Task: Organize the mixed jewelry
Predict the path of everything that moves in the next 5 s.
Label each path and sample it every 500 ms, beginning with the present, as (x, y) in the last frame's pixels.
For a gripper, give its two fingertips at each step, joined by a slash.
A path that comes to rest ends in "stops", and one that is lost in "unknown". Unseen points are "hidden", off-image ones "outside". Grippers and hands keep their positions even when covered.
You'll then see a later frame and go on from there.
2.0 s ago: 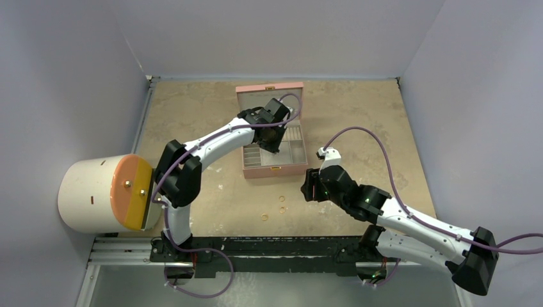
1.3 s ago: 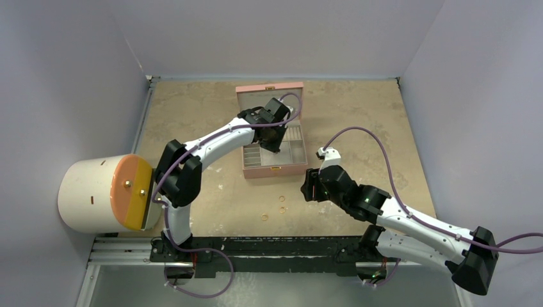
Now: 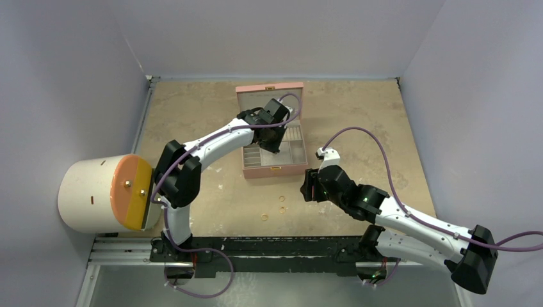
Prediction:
robot's left gripper: (275, 151)/(277, 152) (274, 151)/(277, 152) (274, 152)/(276, 153) (274, 152)/(276, 153) (271, 151)/(277, 154) (265, 147)/(277, 151) (246, 132)/(260, 135) (225, 146)/(239, 149) stops
robot's right gripper: (302, 188)/(314, 186) (301, 188)/(314, 186) (302, 188)/(314, 186) (301, 188)/(315, 186) (301, 188)/(315, 186) (309, 187)/(324, 185) (322, 177)/(336, 177) (321, 170)/(328, 171) (321, 170)/(325, 171) (321, 171)/(321, 171) (317, 165)/(317, 165)

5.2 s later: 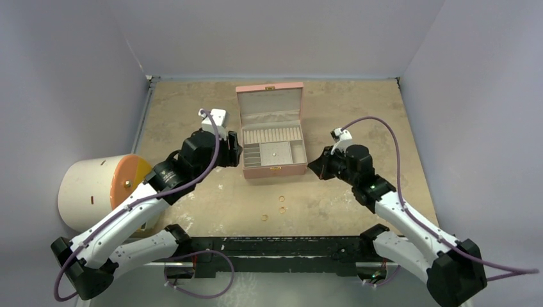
small stud earring: hidden (298, 161) (280, 170) (273, 168) (271, 170) (270, 171) (271, 172) (273, 173) hidden hidden hidden
robot's left gripper: (226, 145)/(241, 148) (250, 157)/(261, 160) (268, 163)/(270, 164) (270, 167)/(267, 169) (270, 170)/(267, 172) (269, 171)/(267, 172) (269, 172)/(268, 172) (271, 172)/(271, 173) (279, 156)/(281, 156) (276, 153)/(278, 154) (281, 150)/(283, 151)
robot's right gripper: (308, 164)/(308, 164) (299, 159)/(299, 159) (282, 169)/(282, 169) (277, 168)/(277, 168) (271, 171)/(271, 171) (269, 172)/(269, 172) (270, 172)/(270, 172) (286, 186)/(288, 170) (295, 176)/(301, 163) (305, 171)/(314, 164) (305, 172)/(315, 165)

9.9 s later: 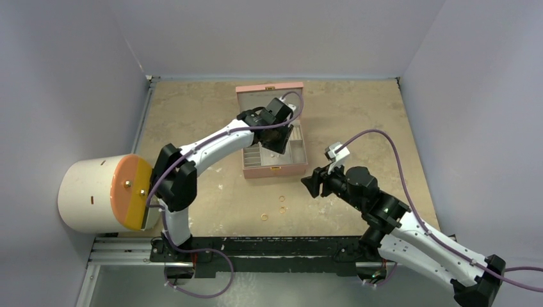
gold ring: (283, 209) (283, 209) (283, 209) hidden (283, 209) hidden hidden hidden hidden hidden (269, 180)
robot's left gripper: (278, 149)/(284, 152) (264, 134)/(272, 136) (228, 140)/(238, 142) (225, 148)/(234, 150) (224, 148)/(234, 150) (223, 148)/(233, 150) (223, 148)/(233, 150) (223, 149)/(232, 151) (232, 164)/(241, 166) (255, 180)/(260, 180) (263, 178)/(266, 178)
robot's right gripper: (302, 179)/(313, 171) (301, 180)/(312, 175) (295, 191)/(302, 188) (283, 205)/(290, 200) (282, 211)/(288, 206) (283, 209)/(287, 205) (280, 207)/(283, 205) (281, 209)/(281, 209) (281, 204)/(281, 204) (274, 188)/(274, 188) (271, 180)/(271, 180)

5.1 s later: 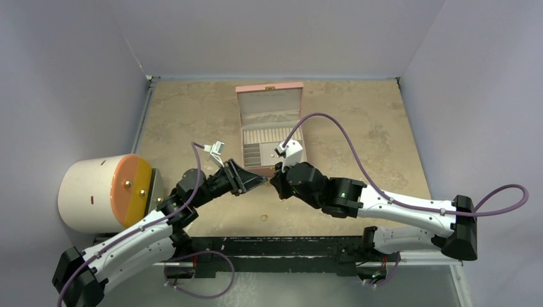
robot's right gripper: (271, 179)/(271, 179) (272, 177)/(272, 177) (270, 176)/(270, 176) (270, 176)/(270, 176) (270, 177)/(276, 174) (277, 175)/(286, 168) (272, 188)/(277, 178) (271, 187)/(273, 180) (271, 187)/(271, 184) stops

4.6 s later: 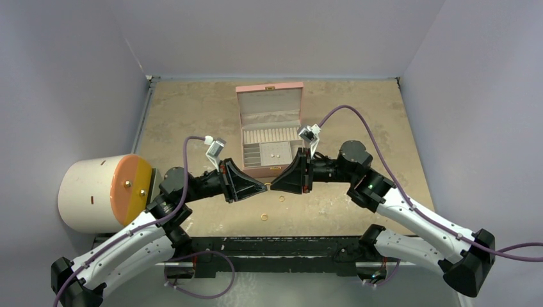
gold ring: (268, 185) (268, 185) (270, 170) (271, 155) hidden hidden hidden hidden hidden hidden hidden
robot's left gripper: (266, 186)/(266, 187) (266, 186)/(266, 187) (257, 175)/(262, 183) (220, 146)/(236, 154) (201, 144)/(221, 148) stops
robot's right gripper: (271, 185)/(271, 183) (271, 184)/(271, 184) (272, 181)/(272, 181) (275, 153)/(275, 153) (277, 135)/(277, 135) stops

